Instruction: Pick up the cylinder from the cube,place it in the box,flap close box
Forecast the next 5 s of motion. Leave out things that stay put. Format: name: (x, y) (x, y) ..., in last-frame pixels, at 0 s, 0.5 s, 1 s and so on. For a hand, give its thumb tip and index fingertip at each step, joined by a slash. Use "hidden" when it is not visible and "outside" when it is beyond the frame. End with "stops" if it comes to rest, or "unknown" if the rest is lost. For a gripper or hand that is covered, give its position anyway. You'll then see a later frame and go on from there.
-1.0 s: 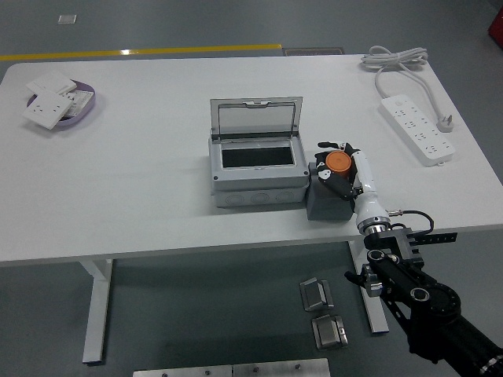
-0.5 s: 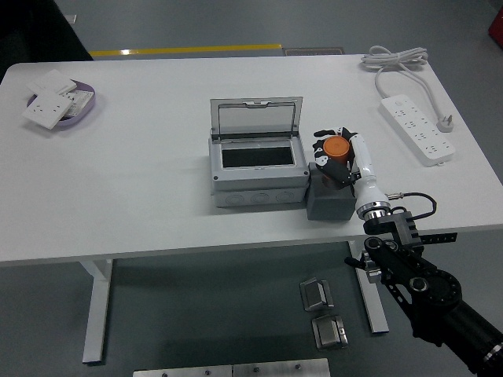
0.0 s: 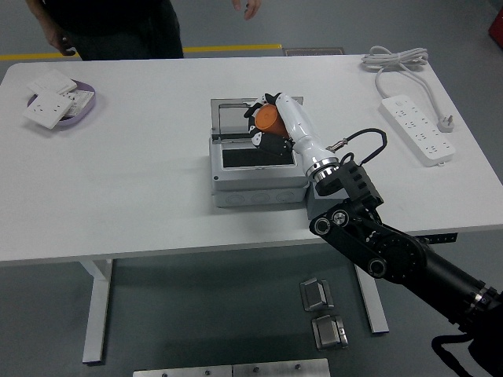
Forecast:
orange cylinder: (271, 122) (253, 137) (252, 148) (247, 151) (240, 164) stops
transparent hinged box lid: (256, 117) (256, 117) (256, 117) (256, 117) (256, 117) (256, 117) (256, 120) (257, 133) (258, 150) stops
white and black robot hand: (252, 130)/(244, 115) (238, 150)/(231, 133) (237, 160)/(231, 142) (229, 157)/(227, 131) (224, 132)/(227, 107) (246, 82)/(254, 58) (262, 111)/(265, 89) (238, 128)/(241, 104) (238, 151)/(236, 124) (264, 121)/(270, 94) (328, 88)/(339, 67)
person's left hand: (237, 9)/(246, 19) (235, 96)/(240, 107) (241, 110)/(245, 125) (240, 104)/(243, 122) (240, 104)/(243, 123) (240, 104)/(244, 129) (239, 105)/(243, 127) (238, 109)/(243, 122) (217, 102)/(223, 113) (118, 67)/(128, 75) outside
person's right hand: (71, 46)/(74, 54) (116, 44)/(115, 53) outside (163, 16)/(165, 21) (160, 17)/(162, 23) (160, 18)/(163, 24) (160, 18)/(163, 24) (159, 18)/(162, 23) (158, 16)/(160, 22) outside outside

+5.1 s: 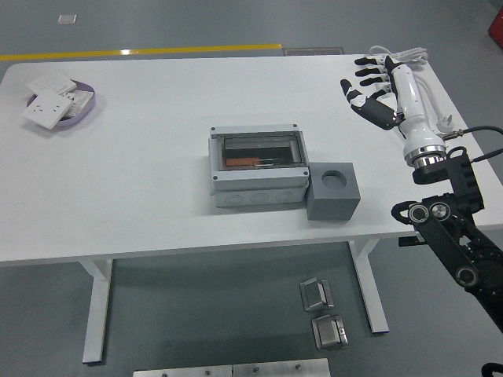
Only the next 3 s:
white and black robot hand: (343, 81)/(354, 62) (380, 74)/(391, 59) (415, 84)/(426, 72) (409, 93)/(418, 82) (411, 90)/(420, 79) (414, 82)/(426, 69) (411, 74)/(424, 59)

